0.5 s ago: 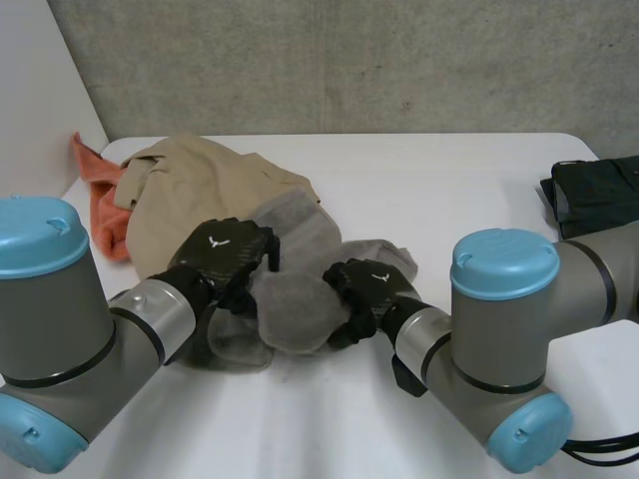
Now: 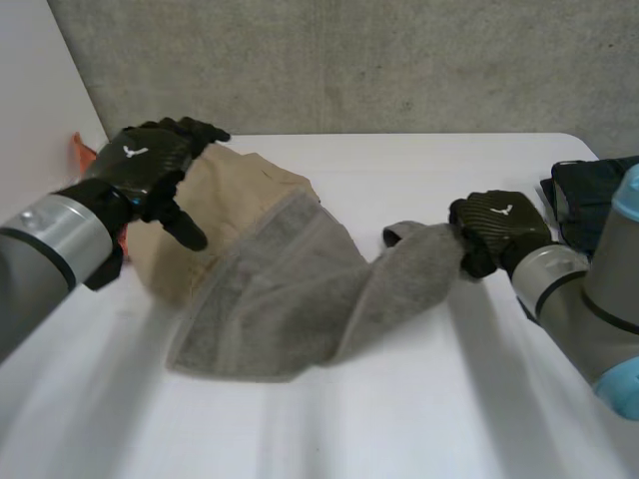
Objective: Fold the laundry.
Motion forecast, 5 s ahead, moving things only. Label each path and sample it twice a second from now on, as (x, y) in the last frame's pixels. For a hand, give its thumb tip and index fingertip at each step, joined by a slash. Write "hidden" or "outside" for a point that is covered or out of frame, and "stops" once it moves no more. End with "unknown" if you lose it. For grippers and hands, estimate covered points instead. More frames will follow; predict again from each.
grey towel: (310, 286) (324, 297) (339, 307) (341, 309) (341, 309) (341, 309) (357, 300) (354, 309) (333, 210) (339, 247) (339, 273)
beige shorts: (215, 212) (160, 207) (105, 202) stops
orange towel: (113, 204) hidden hidden (33, 232) (33, 232) (33, 232) (33, 232) (33, 232) (33, 232) hidden (33, 232)
left robot hand: (202, 245)/(228, 137) (120, 218)/(131, 140) (38, 190)/(33, 144) (136, 271)/(156, 197) (206, 345)/(239, 260) (229, 395)/(261, 320) (238, 318)/(252, 291) (183, 298)/(190, 277) (188, 211)/(193, 188) (195, 233)/(199, 213) (189, 251)/(192, 233)
right robot hand: (466, 266)/(454, 229) (476, 281)/(462, 243) (486, 296)/(471, 257) (487, 293)/(472, 254) (485, 293)/(471, 254) (484, 298)/(469, 258) (481, 299)/(467, 259) (528, 290)/(492, 255) (476, 211)/(454, 178) (475, 244)/(438, 176) (438, 293)/(399, 249)

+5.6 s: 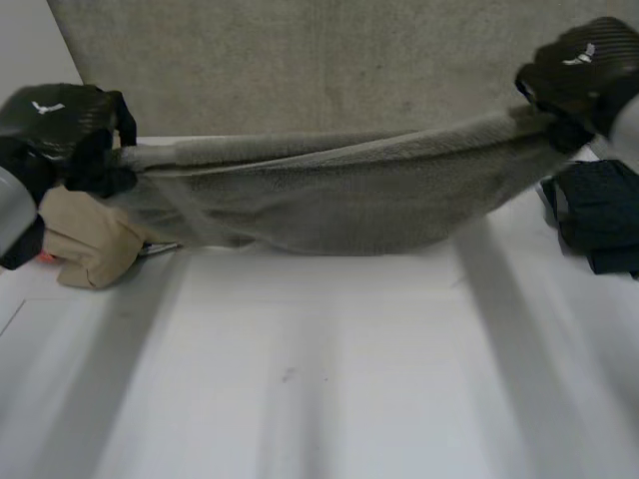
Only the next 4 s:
grey towel: (329, 190) (339, 238) (323, 65) (341, 225) (348, 222) (354, 228) (353, 225) (352, 243) (354, 298)
left robot hand: (131, 181)/(128, 151) (149, 214)/(153, 191) (124, 72)/(123, 53) (186, 261)/(191, 239) (180, 252)/(183, 231) (180, 250)/(183, 229) (176, 254)/(179, 231) (163, 278)/(169, 252) (145, 313)/(160, 284)
right robot hand: (554, 141)/(526, 99) (532, 198)/(499, 168) (536, 57)/(518, 47) (501, 269)/(480, 226) (536, 253)/(505, 195) (546, 254)/(510, 200) (546, 271)/(515, 229) (541, 257)/(519, 228) (535, 260)/(509, 225)

